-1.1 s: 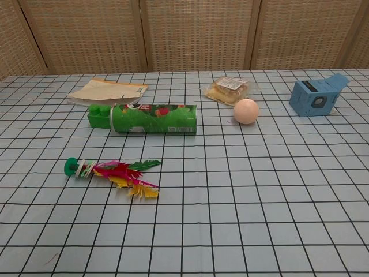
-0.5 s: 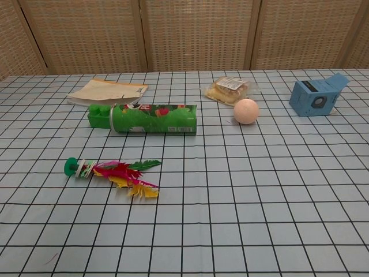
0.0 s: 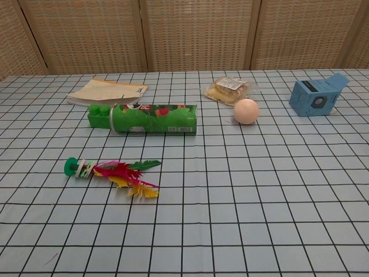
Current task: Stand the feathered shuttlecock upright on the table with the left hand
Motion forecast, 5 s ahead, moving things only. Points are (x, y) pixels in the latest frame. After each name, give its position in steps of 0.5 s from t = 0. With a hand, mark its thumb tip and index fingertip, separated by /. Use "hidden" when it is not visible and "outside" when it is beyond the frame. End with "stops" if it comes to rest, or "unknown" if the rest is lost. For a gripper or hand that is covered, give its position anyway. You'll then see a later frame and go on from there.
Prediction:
colorful feathered shuttlecock: (115, 175) (115, 175) (115, 175) (116, 175) (117, 174) (116, 171) (104, 152) (97, 134) (99, 121) (86, 122) (71, 124)
five-fingered robot hand: outside (59, 164)/(74, 138) (124, 180)/(133, 164) (138, 189)/(145, 176) (147, 182)/(150, 177) (144, 176)/(146, 173) (117, 138)/(120, 134) (90, 107)/(94, 102) (74, 92)/(79, 85) (60, 105)/(73, 85) outside

